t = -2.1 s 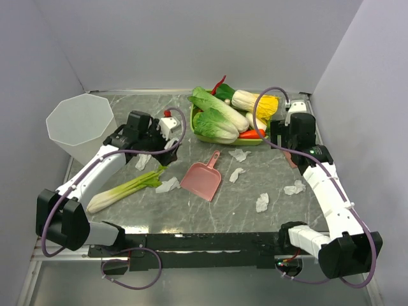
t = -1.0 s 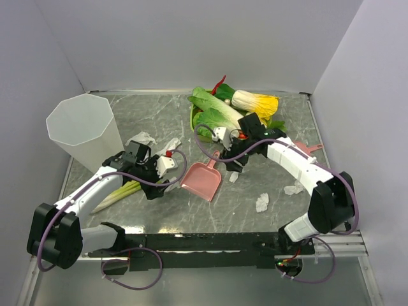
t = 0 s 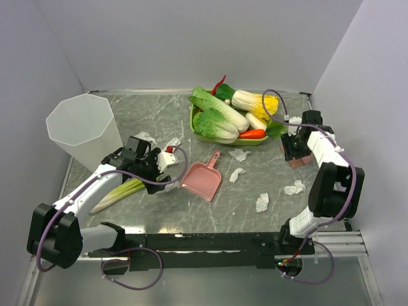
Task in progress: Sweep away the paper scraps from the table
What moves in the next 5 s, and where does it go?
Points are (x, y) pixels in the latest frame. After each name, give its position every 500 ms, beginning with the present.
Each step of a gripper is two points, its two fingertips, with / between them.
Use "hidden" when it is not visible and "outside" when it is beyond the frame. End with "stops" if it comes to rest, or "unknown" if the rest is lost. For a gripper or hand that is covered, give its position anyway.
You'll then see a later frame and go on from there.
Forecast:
robot's left gripper: (158, 170)/(164, 189) (158, 170)/(164, 189) (159, 167)/(165, 186) (158, 164)/(165, 183) (160, 164)/(167, 182) (164, 164)/(171, 182) (163, 165)/(170, 183) (164, 158)/(171, 176) (166, 153)/(173, 171) stops
robot's right gripper: (286, 160)/(295, 158) (289, 163)/(299, 162) (292, 161)/(301, 161) (293, 163)/(299, 164) (295, 163)/(295, 163) (290, 157)/(301, 160) (289, 159)/(301, 163) (292, 162)/(296, 163) (291, 158)/(294, 158) (287, 167)/(292, 157) (296, 167)/(295, 157)

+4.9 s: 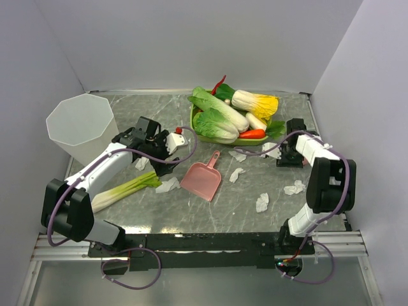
pink hand brush: (299, 154) (299, 154) (299, 154) (268, 167) (239, 176) (226, 158) (211, 155) (207, 145) (200, 138) (194, 132) (198, 140)
narrow white paper scrap: (237, 175) (237, 175) (237, 175) (231, 177) (224, 184) stops
robot's left gripper: (165, 154)/(172, 172) (165, 154)/(172, 172) (165, 155)/(172, 173) (166, 154)/(172, 173) (175, 160)/(176, 182) (194, 150)/(191, 173) (204, 137)/(202, 158) (205, 146)/(205, 146) (193, 128)/(193, 128) (187, 127)/(187, 127) (189, 117)/(188, 137)
robot's right gripper: (296, 166)/(296, 156) (296, 169)/(295, 160) (295, 164)/(295, 164) (262, 170)/(262, 170) (243, 173)/(243, 173) (228, 152)/(228, 152) (215, 149)/(215, 149) (206, 144)/(211, 132) (221, 135)/(229, 120) (212, 143)/(214, 137) (218, 146)/(218, 146)

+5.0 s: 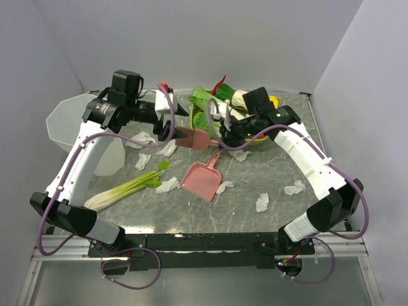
pink hand brush: (198, 140) (201, 140) (195, 146) (194, 147) (194, 147) (193, 148) (193, 149) (194, 149) (203, 151) (229, 150) (250, 149)
robot's left gripper: (188, 116)/(188, 136) (196, 137)/(192, 155) (194, 144)/(194, 145) (194, 140)/(193, 140) (192, 139)/(192, 139) (192, 139)/(192, 140) (192, 140)/(192, 140) (191, 140)/(191, 141) (192, 137)/(192, 142) (188, 146)/(191, 158) (199, 155)/(199, 168)
robot's right gripper: (218, 145)/(218, 145) (216, 150)/(216, 150) (220, 142)/(223, 129) (224, 134)/(226, 124) (218, 134)/(218, 131) (211, 142)/(211, 139) (211, 142)/(211, 140) (209, 142)/(209, 140) (209, 141)/(209, 140) (245, 145)/(246, 144) (261, 152)/(262, 152)

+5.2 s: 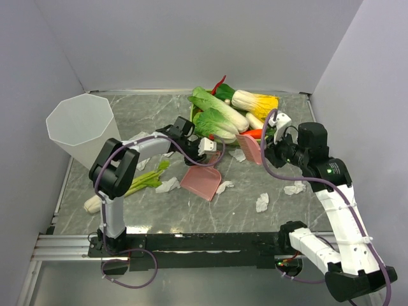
pink dustpan: (201, 178) (202, 180) (207, 184) (209, 186) (209, 186) (210, 185) (205, 189) (206, 186) (208, 181) (209, 180) (206, 185)
pink hand brush: (253, 149) (252, 146) (252, 145) (251, 149) (250, 154) (251, 155) (251, 155) (255, 157) (275, 161) (297, 171) (293, 182)
narrow white paper scrap: (224, 187) (229, 187) (231, 187) (231, 187) (231, 187) (232, 185) (234, 182) stops
crumpled white paper scrap: (295, 188) (295, 188) (295, 188) (295, 188) (295, 188) (295, 188) (295, 188) (295, 188) (295, 188) (295, 188) (279, 192)
robot's left gripper: (204, 158)/(203, 166) (197, 170)/(197, 170) (194, 171)/(199, 175) (185, 164)/(182, 178) (196, 156)/(187, 166) (198, 166)/(191, 172) (186, 176)/(184, 180) (182, 181)/(182, 186) (191, 182)/(194, 191) (189, 188)/(191, 193) (182, 187)/(183, 192)
robot's right gripper: (263, 151)/(264, 151) (262, 148)/(263, 147) (261, 147)/(262, 146) (259, 151)/(260, 151) (260, 157)/(261, 156) (261, 157)/(262, 156) (260, 157)/(261, 156) (263, 158)/(264, 157) (274, 157)/(275, 157) (305, 169)/(306, 168) (301, 180)/(302, 180)

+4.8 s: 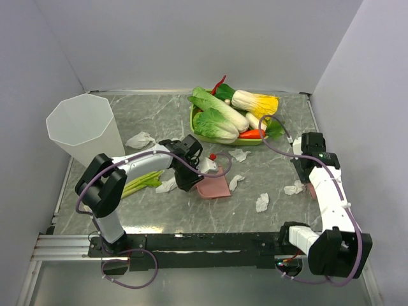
pink dustpan: (208, 183) (202, 187) (200, 189) (196, 192) (193, 195) (193, 195) (196, 192) (201, 189) (203, 183) stops
pink hand brush: (310, 184) (264, 180) (256, 158) (247, 171) (245, 189) (245, 195) (242, 183) (252, 168) (247, 164) (273, 168) (256, 180)
narrow white paper scrap: (236, 182) (236, 182) (236, 182) (232, 188) (230, 191) (227, 188) (222, 179) (221, 174) stops
crumpled white paper scrap: (262, 203) (251, 215) (245, 217) (245, 217) (245, 217) (243, 210) (239, 196) (245, 184) (248, 192) (249, 193) (240, 194)
crumpled white paper scrap: (295, 188) (252, 199) (241, 205) (240, 205) (240, 206) (238, 201) (232, 190) (232, 185) (232, 185) (233, 185) (229, 186)
robot's left gripper: (187, 186)/(188, 191) (181, 187)/(181, 191) (179, 187)/(179, 192) (175, 190)/(175, 194) (174, 191)/(173, 196) (170, 195)/(170, 200) (173, 193)/(173, 198) (180, 190)/(181, 195) (183, 182)/(183, 187) stops
robot's right gripper: (309, 181)/(310, 180) (270, 175)/(271, 174) (264, 157)/(264, 156) (253, 166)/(253, 165) (258, 184)/(258, 183) (253, 208)/(253, 207) (246, 174)/(246, 173) (258, 166)/(258, 165) (255, 160)/(256, 160) (277, 164)/(278, 164) (258, 175)/(259, 175)

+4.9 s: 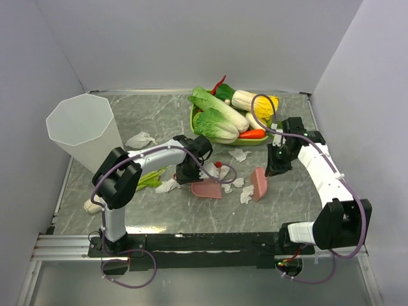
pink dustpan: (201, 183) (212, 187) (212, 186) (210, 185) (202, 175) (178, 152) (142, 117) (72, 95) (33, 96) (25, 86) (23, 89)
pink hand brush: (261, 182) (238, 176) (244, 172) (249, 167) (258, 164) (261, 168) (256, 171) (253, 170) (250, 170) stops
narrow white paper scrap: (224, 171) (221, 175) (219, 175) (218, 175) (209, 166) (181, 143) (141, 109) (69, 88) hidden hidden hidden
crumpled white paper scrap: (247, 194) (220, 194) (219, 194) (219, 193) (211, 185) (189, 162) (155, 121) (91, 89) (55, 90) (47, 89) (44, 95)
crumpled white paper scrap: (233, 185) (216, 189) (215, 189) (213, 188) (204, 179) (179, 158) (144, 123) (83, 98) (49, 98) (40, 96) (35, 97)
robot's left gripper: (182, 180)/(182, 184) (193, 182)/(193, 187) (192, 182)/(192, 192) (192, 184)/(192, 189) (183, 175)/(184, 180) (161, 167)/(163, 172) (123, 139)/(128, 143) (71, 124)/(79, 125) (35, 127)/(44, 127) (9, 117)/(19, 119) outside/(4, 119)
robot's right gripper: (266, 175)/(267, 175) (241, 171)/(242, 171) (251, 166)/(252, 166) (256, 162)/(257, 162) (265, 158)/(266, 159) (267, 162)/(268, 162) (263, 165)/(263, 165) (259, 164)/(260, 164) stops

